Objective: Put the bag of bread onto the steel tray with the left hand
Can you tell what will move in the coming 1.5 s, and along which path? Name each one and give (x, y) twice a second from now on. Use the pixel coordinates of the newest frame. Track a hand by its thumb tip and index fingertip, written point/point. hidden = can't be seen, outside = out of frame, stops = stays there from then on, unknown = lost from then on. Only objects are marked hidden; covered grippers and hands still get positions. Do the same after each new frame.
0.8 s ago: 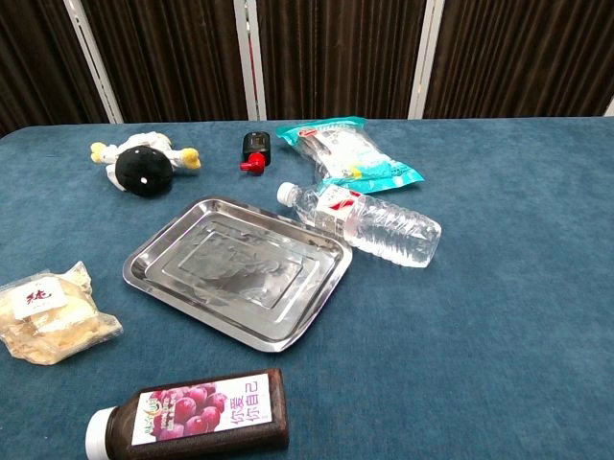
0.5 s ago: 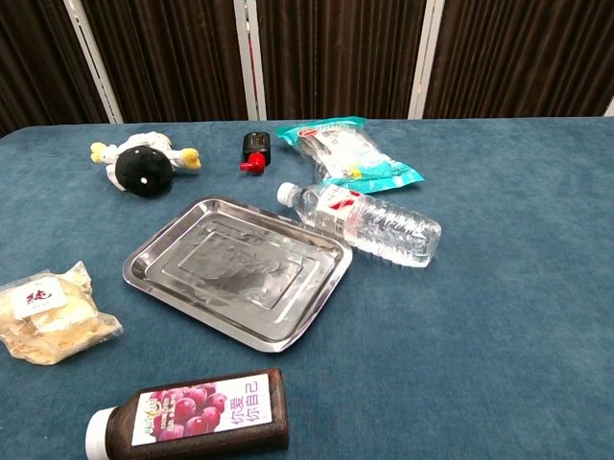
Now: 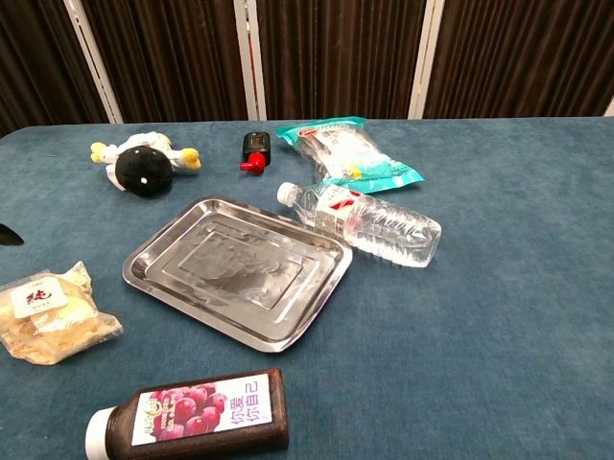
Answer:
clear bag of bread: (52, 315) (45, 326) (63, 247) (164, 258)
white and black five-fingered robot hand: (0, 335)/(22, 241) (15, 344)/(32, 277) (58, 261)/(55, 209) (136, 226)/(149, 142)

